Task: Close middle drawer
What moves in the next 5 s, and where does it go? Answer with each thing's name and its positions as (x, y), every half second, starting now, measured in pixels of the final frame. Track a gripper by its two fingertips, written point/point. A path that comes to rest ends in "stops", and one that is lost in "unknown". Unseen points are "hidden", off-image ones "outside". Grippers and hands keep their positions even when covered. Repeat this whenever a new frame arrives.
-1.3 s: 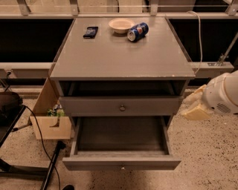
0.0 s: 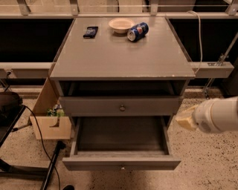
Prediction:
robot gripper: (176, 119)/(177, 117) (171, 134)/(173, 132) (167, 150)/(168, 148) (164, 160)/(166, 158) (164, 158)/(166, 157) (163, 155)/(165, 154) (164, 148)/(167, 147) (165, 144)/(168, 143) (162, 149)/(165, 148) (160, 154)/(162, 153) (158, 159)/(161, 158)

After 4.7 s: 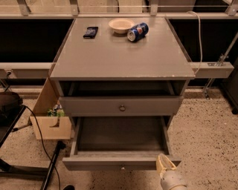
gray drawer with metal knob: (122, 140) (122, 140) (122, 140) (122, 140) (122, 140) (122, 140) (122, 138) (122, 135) (122, 130) (122, 126) (122, 122)
robot gripper: (159, 156)/(161, 154) (158, 161)/(160, 160) (157, 166)/(159, 165) (156, 170)/(158, 169) (154, 169)/(156, 168) (151, 167)/(154, 166) (150, 165)/(152, 164) (149, 161)/(152, 160) (148, 154)/(150, 153) (146, 147)/(148, 146) (144, 143)/(146, 142)

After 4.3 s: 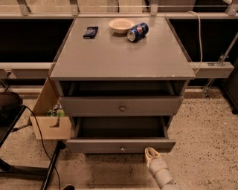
gray drawer with metal knob: (122, 127) (122, 123) (122, 120) (122, 118) (122, 115) stops
robot gripper: (147, 149)/(149, 148) (144, 145)/(147, 143) (142, 140)/(145, 139) (142, 137)/(144, 136) (140, 132)/(143, 131) (140, 133)/(143, 131) (140, 133)/(143, 131) (141, 134)/(143, 132) (142, 135)/(144, 133) (140, 138)/(142, 136) (139, 139)/(141, 137)

